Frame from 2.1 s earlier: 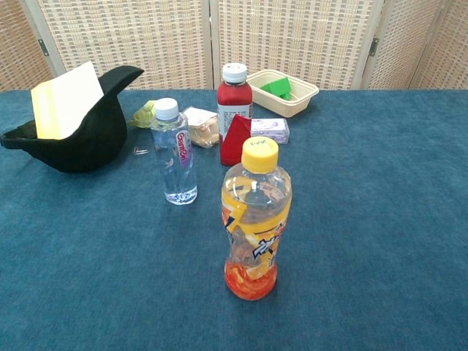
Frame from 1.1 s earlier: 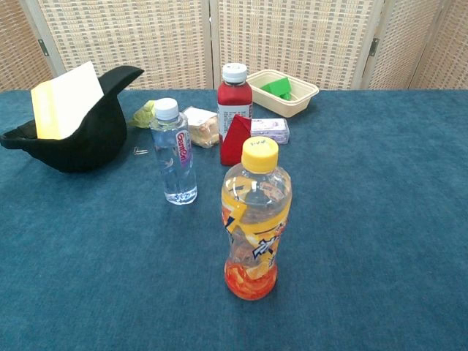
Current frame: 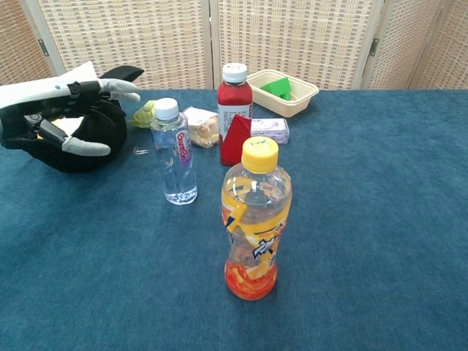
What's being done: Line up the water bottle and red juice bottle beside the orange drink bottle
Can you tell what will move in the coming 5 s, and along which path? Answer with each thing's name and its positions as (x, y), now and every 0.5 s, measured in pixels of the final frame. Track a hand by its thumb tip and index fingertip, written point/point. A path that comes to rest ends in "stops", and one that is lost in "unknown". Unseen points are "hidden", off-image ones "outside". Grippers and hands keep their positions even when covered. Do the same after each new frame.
clear water bottle: (174, 152) (174, 152) (174, 152) (173, 151) (163, 149) (124, 151) (114, 197) (129, 224) (135, 233) (140, 238) (136, 239)
left robot hand: (109, 150)/(135, 88) (143, 158)/(166, 104) (170, 164)/(180, 116) (174, 162)/(180, 119) (164, 159)/(178, 125) (124, 165)/(148, 128) (110, 216)/(145, 168) (125, 245)/(162, 193) (132, 258)/(170, 200) (133, 264)/(180, 181) (105, 247)/(156, 149)

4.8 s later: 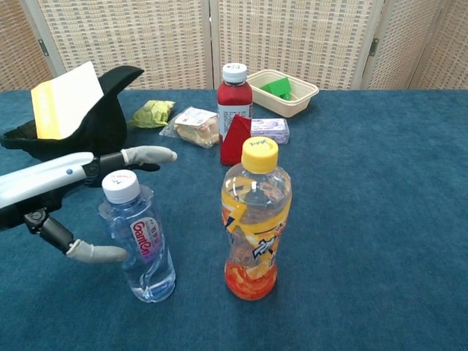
red juice bottle: (235, 116) (235, 116) (235, 116) (235, 116) (235, 116) (235, 116) (234, 117) (233, 119) (241, 105) (325, 105) (367, 166)
left robot hand: (126, 254)/(175, 156) (69, 228)/(118, 132) (0, 172)/(23, 82) (0, 157)/(4, 67) outside outside outside outside outside outside outside
right robot hand: outside outside outside (464, 143)/(437, 51) (336, 121)/(330, 62) (273, 120)/(269, 71) (233, 121)/(231, 83) (222, 120)/(223, 97) (230, 107)/(231, 80) (323, 111)/(309, 77) (373, 179)/(334, 141)

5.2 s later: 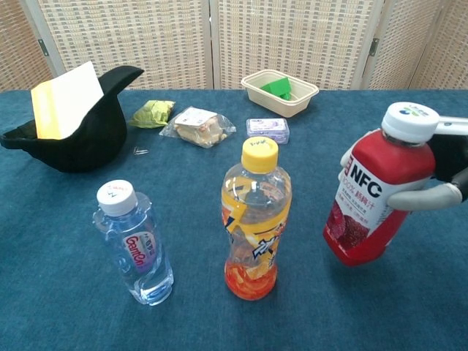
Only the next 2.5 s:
red juice bottle: (380, 186) (387, 214) (389, 226) (378, 233) stops
right robot hand: (389, 201)/(342, 162) (397, 231)/(350, 190) (402, 244)/(352, 199) (414, 247)/(352, 178) (454, 209)/(389, 115) outside

